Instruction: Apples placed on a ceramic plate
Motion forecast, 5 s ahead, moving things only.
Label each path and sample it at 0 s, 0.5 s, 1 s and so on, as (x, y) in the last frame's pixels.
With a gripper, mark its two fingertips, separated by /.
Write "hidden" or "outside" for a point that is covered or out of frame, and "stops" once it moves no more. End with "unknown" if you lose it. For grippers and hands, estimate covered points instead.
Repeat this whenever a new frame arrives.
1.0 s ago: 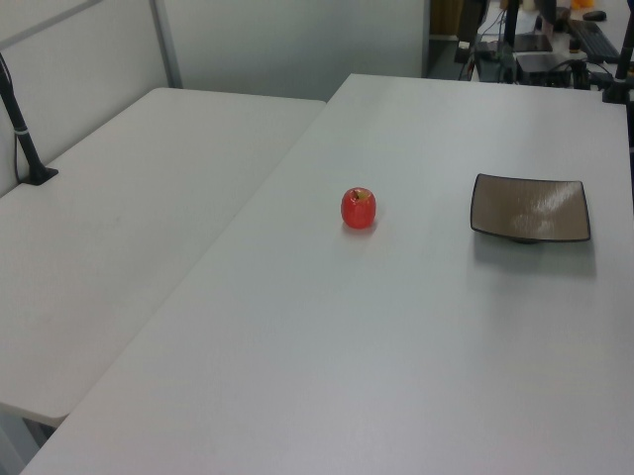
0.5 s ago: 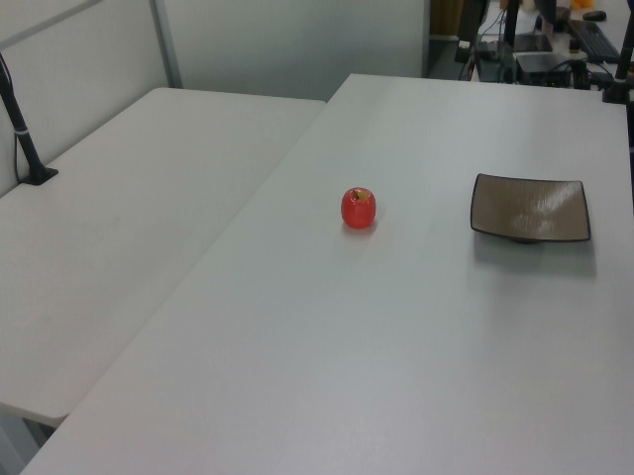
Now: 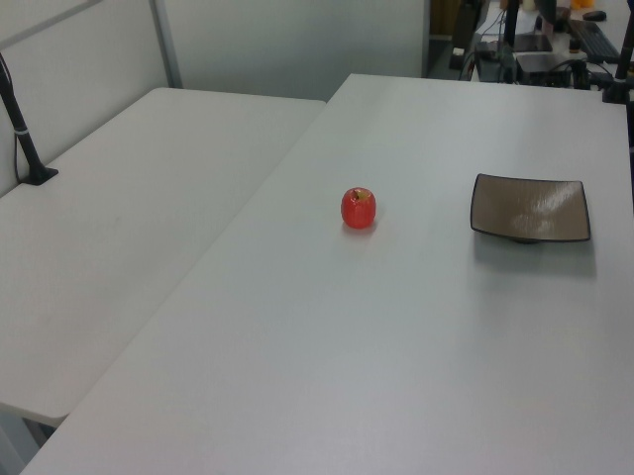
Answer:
red apple: (359, 208) (359, 208) (359, 208) (359, 208) (359, 208) (358, 208) (357, 207) (360, 159) (416, 88) (476, 81) (514, 116)
gripper: (461, 53)/(453, 69) (398, 85)/(387, 103) (374, 123)/(362, 143) (366, 162)/(355, 183) (360, 193)/(351, 217) (363, 204)/(357, 230) (362, 207)/(357, 228) (358, 162)/(352, 182) (417, 84)/(412, 101) (485, 82)/(486, 97) (516, 123)/(522, 139)

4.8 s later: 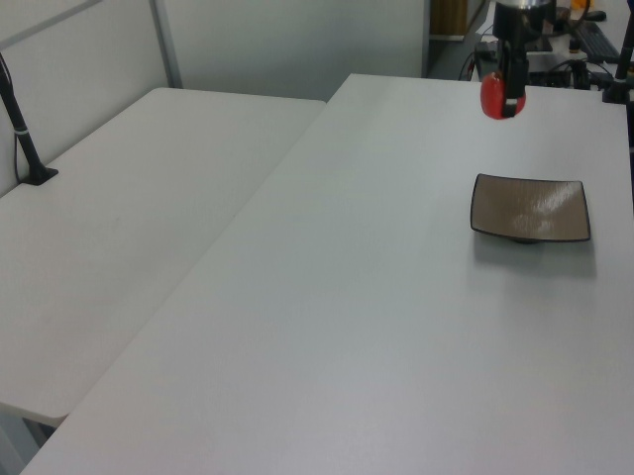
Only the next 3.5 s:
red apple: (502, 96) (528, 139) (527, 178) (519, 201) (524, 205) stops
gripper: (504, 103)/(508, 119) (528, 144)/(536, 159) (525, 183)/(533, 200) (517, 203)/(523, 221) (516, 202)/(523, 224) (510, 187)/(516, 210) (490, 112)/(490, 133) (496, 63)/(490, 75)

